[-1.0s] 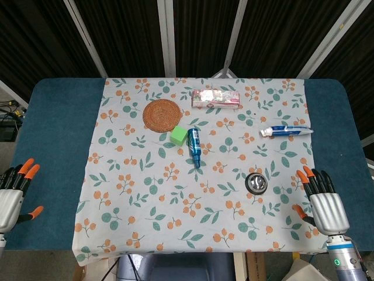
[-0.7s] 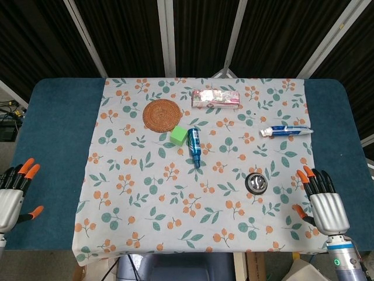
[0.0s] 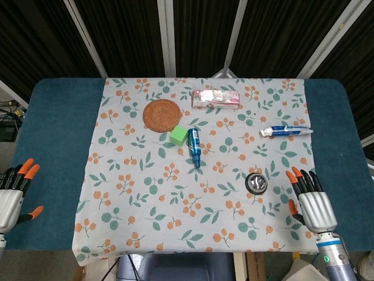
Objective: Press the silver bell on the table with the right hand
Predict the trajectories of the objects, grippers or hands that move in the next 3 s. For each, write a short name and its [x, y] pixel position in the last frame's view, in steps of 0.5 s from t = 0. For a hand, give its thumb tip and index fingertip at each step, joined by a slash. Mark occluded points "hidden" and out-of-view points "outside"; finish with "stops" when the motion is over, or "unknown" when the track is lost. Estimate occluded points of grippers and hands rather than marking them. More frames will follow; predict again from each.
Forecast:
right hand: [290, 200]/[287, 172] [275, 196]/[267, 172] [266, 197]/[259, 170] [268, 198]/[260, 174] [269, 200]/[261, 176] [273, 198]/[267, 172] [290, 198]/[292, 161]

